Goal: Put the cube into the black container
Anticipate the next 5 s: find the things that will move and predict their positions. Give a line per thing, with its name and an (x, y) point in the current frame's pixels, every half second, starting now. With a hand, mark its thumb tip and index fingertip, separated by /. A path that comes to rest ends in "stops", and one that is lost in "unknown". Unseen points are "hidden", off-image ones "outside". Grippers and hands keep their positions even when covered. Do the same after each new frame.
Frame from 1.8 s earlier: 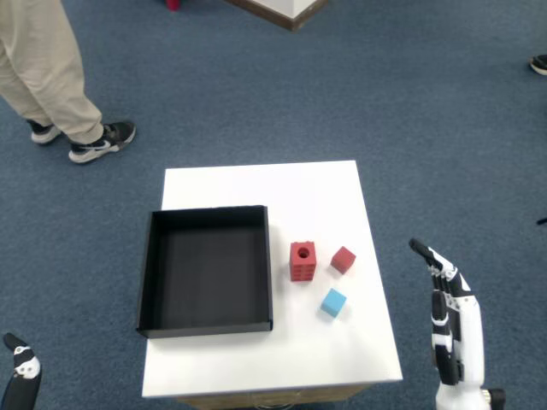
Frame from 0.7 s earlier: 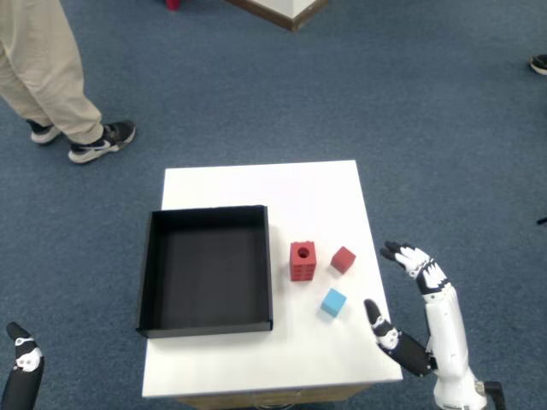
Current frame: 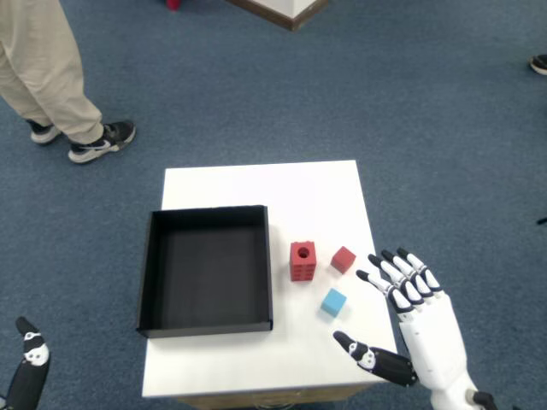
left robot hand: (21, 321)/(0, 298) (23, 321)/(0, 297) (26, 314)/(0, 290) (21, 312)/(0, 288) (23, 319)/(3, 293) (24, 321)/(12, 298) (29, 320)/(36, 308) (30, 316)/(45, 314) (33, 315)/(39, 326) (32, 315)/(38, 323) (23, 317)/(30, 307)
right robot hand: (337, 335)/(359, 273) (333, 339)/(356, 281) (319, 313)/(344, 257) (312, 301)/(335, 247) (324, 319)/(346, 272) (327, 326)/(351, 282) (327, 328)/(351, 289) (323, 330)/(347, 295) (321, 320)/(345, 289) (315, 313)/(340, 283) (310, 307)/(335, 274)

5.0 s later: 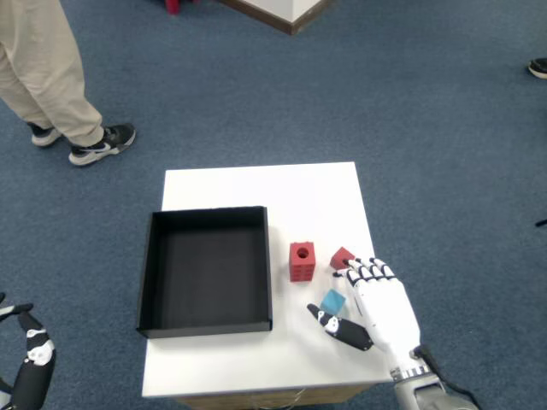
blue cube: (333, 302) (333, 302) (333, 302) (333, 302) (332, 304) (331, 305) (330, 306) (330, 306) (331, 308) (331, 308) (323, 297)
left robot hand: (23, 317)/(30, 307) (21, 315)/(26, 302) (23, 316)/(28, 302) (28, 316)/(40, 314) (30, 317)/(39, 323) (32, 318)/(37, 331) (33, 318)/(36, 336) (33, 318)/(37, 334) (37, 315)/(39, 336) (38, 312)/(39, 336) (32, 311)/(33, 338)
right robot hand: (310, 307)/(335, 274) (311, 310)/(336, 278) (323, 321)/(348, 290) (326, 320)/(351, 292) (320, 321)/(345, 291) (314, 322)/(338, 291) (313, 322)/(335, 292) (321, 320)/(339, 296) (326, 320)/(343, 301) (327, 319)/(345, 303) (318, 310)/(337, 292)

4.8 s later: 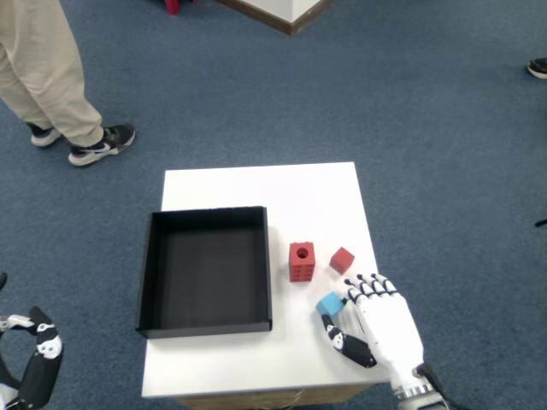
blue cube: (330, 305) (312, 285) (292, 265) (258, 246) (209, 249) (190, 248) (194, 244) (208, 257) (231, 302) stops
left robot hand: (35, 311)/(38, 333) (27, 312)/(25, 345) (20, 312)/(11, 356) (16, 311)/(6, 357) (34, 311)/(24, 355) (54, 317)/(49, 357) (64, 319)/(63, 343) (66, 319)/(66, 314) (57, 319)/(60, 325) (22, 320)/(25, 326) (3, 321)/(1, 342)
right robot hand: (325, 317)/(344, 301) (308, 300)/(327, 280) (289, 282)/(309, 258) (257, 267)/(278, 236) (209, 269)/(227, 234) (189, 266)/(204, 233) (193, 259)/(205, 229) (202, 255)/(208, 223) (206, 251)/(213, 221) (223, 219)/(230, 194) (342, 196)/(340, 171)

